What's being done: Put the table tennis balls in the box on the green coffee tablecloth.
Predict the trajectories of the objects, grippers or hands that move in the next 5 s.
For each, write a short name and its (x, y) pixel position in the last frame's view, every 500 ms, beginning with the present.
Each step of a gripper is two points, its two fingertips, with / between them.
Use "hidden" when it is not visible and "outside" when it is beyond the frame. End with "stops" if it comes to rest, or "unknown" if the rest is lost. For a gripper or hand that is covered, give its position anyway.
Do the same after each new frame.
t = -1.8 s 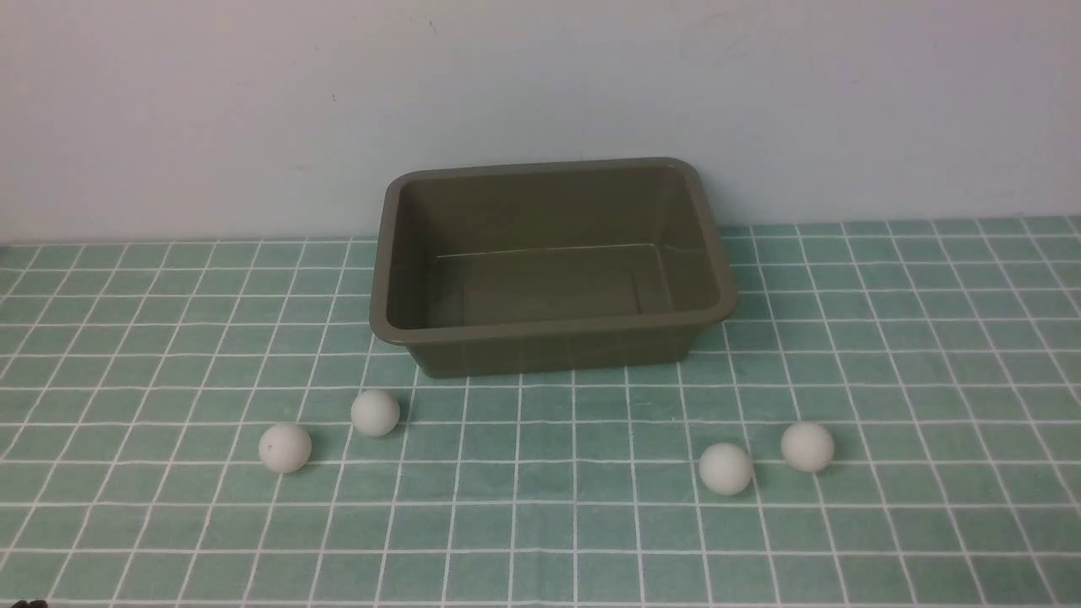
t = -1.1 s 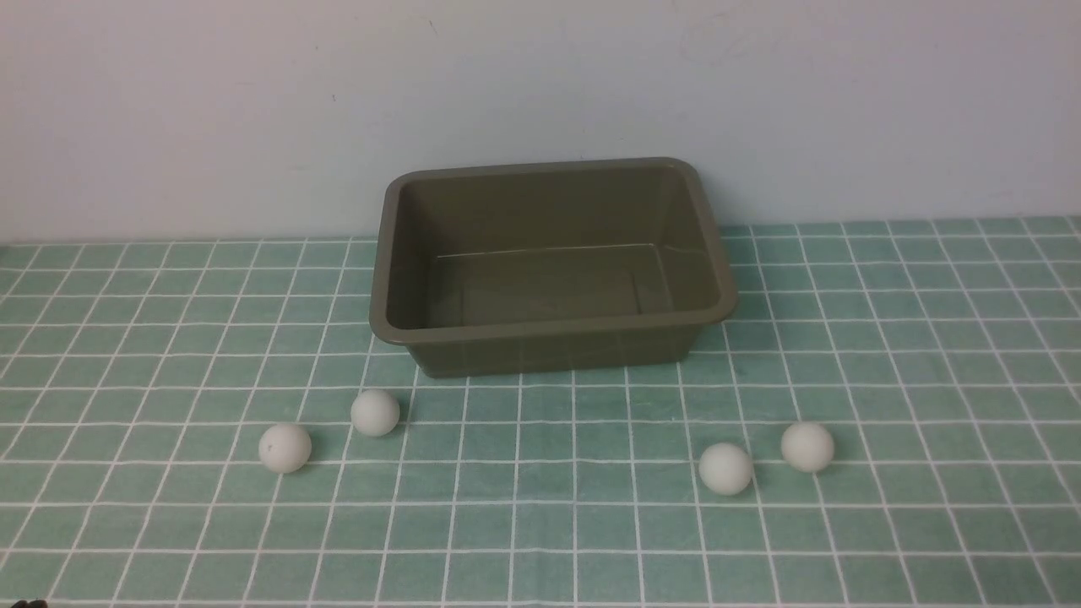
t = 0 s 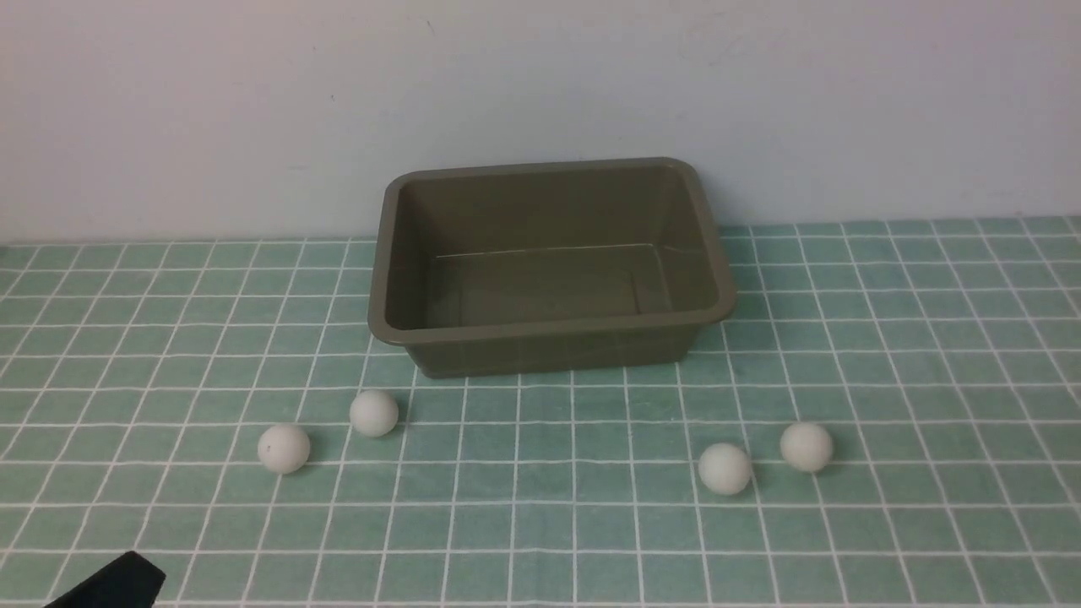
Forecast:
white table tennis ball: (807, 446) (807, 446) (807, 446) (795, 396) (711, 206) (582, 249) stops
white table tennis ball: (725, 468) (725, 468) (725, 468) (725, 468) (725, 468) (725, 468) (725, 468) (729, 469) (724, 409) (647, 248) (614, 284)
robot's left gripper: (185, 587)/(185, 587) (266, 571)/(267, 570) (245, 572)/(270, 567) (244, 572)/(271, 567) (245, 573)/(271, 568) (245, 573)/(271, 568) (244, 572)/(271, 567) (243, 572)/(272, 567) (243, 572)/(272, 567) (242, 570)/(272, 563) (200, 418)/(252, 406)
robot's right gripper: outside (821, 422)/(845, 417) (792, 452)/(830, 445) (752, 221)/(792, 217) (642, 240)/(660, 238) (715, 232)/(727, 230) (743, 453)/(752, 450) (700, 476)/(753, 463) (724, 447)/(764, 434) (612, 229)/(649, 222) (640, 93)/(644, 93)

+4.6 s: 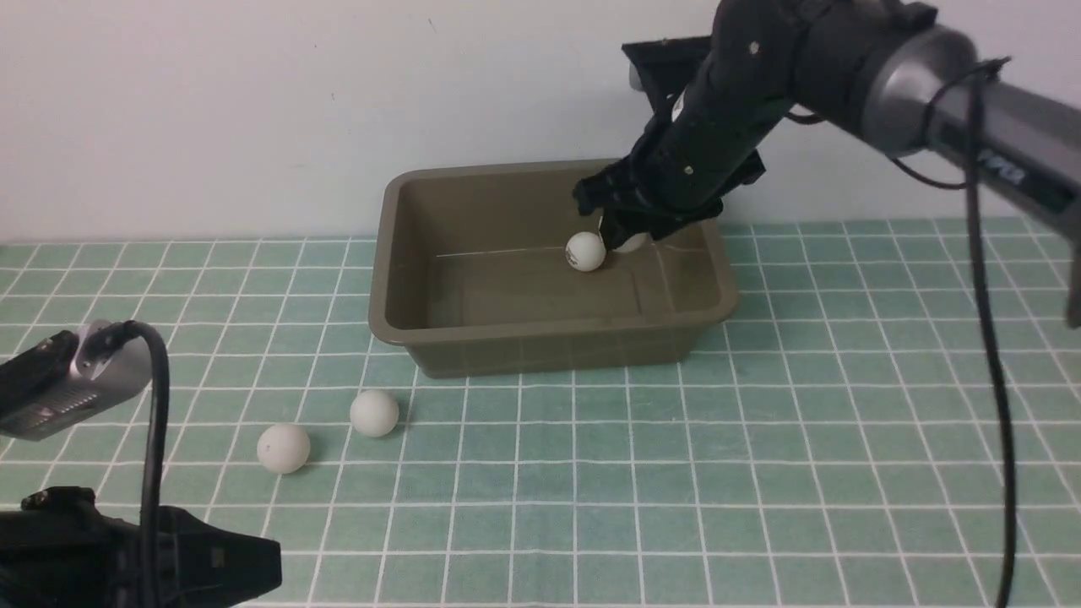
white table tennis ball: (627, 233) (611, 297) (606, 287) (601, 279) stops
white table tennis ball: (284, 448) (284, 448) (284, 448) (283, 448) (279, 449) (488, 248) (531, 279) (548, 282) (554, 276) (562, 287) (567, 301)
robot's left gripper: (241, 570)/(273, 561) (205, 418)/(257, 404) (262, 424)/(324, 404) (279, 474)/(318, 462) (402, 272)/(443, 267) (487, 266)/(542, 260) (434, 187)/(470, 187) (292, 267)/(292, 267) (343, 420)/(380, 418) (362, 419)/(422, 418) (364, 305)/(406, 307)
robot's right gripper: (609, 245)/(647, 238) (666, 83)/(667, 83) (824, 281)/(824, 281) (822, 282)/(822, 282) (825, 288)/(825, 288) (824, 287)/(824, 287) (830, 288)/(830, 288) (836, 290)/(836, 290) (832, 282)/(832, 282) (817, 282)/(817, 282) (822, 295)/(822, 295)

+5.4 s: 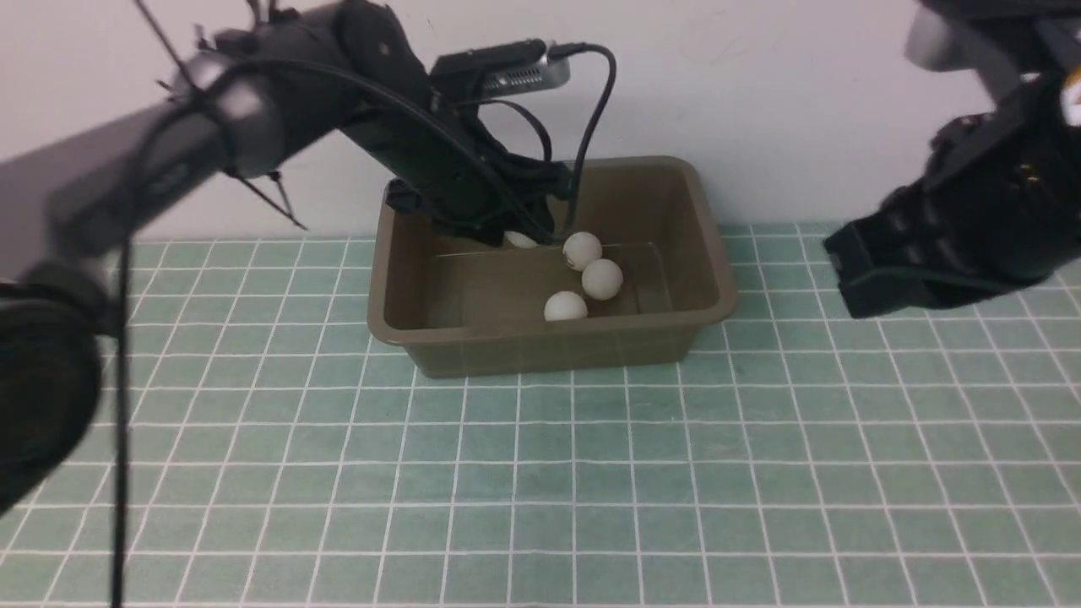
white table tennis ball: (566, 311) hidden (620, 326) (608, 329) (586, 329) (581, 329) (589, 329) (598, 329) stops
white table tennis ball: (522, 228) (484, 270) (443, 278) (445, 293) (440, 319) (439, 334) hidden hidden hidden hidden hidden
robot's left gripper: (503, 229)/(541, 229) (510, 257)/(566, 256) (514, 244)/(560, 243) (514, 247)/(559, 246) (485, 228)/(531, 232) (372, 97)/(392, 102) (213, 204)/(213, 204) (14, 516)/(14, 516) (35, 568)/(35, 568) outside outside
robot's right gripper: (839, 299)/(839, 299) (1016, 374)/(1016, 374) outside outside outside outside stops

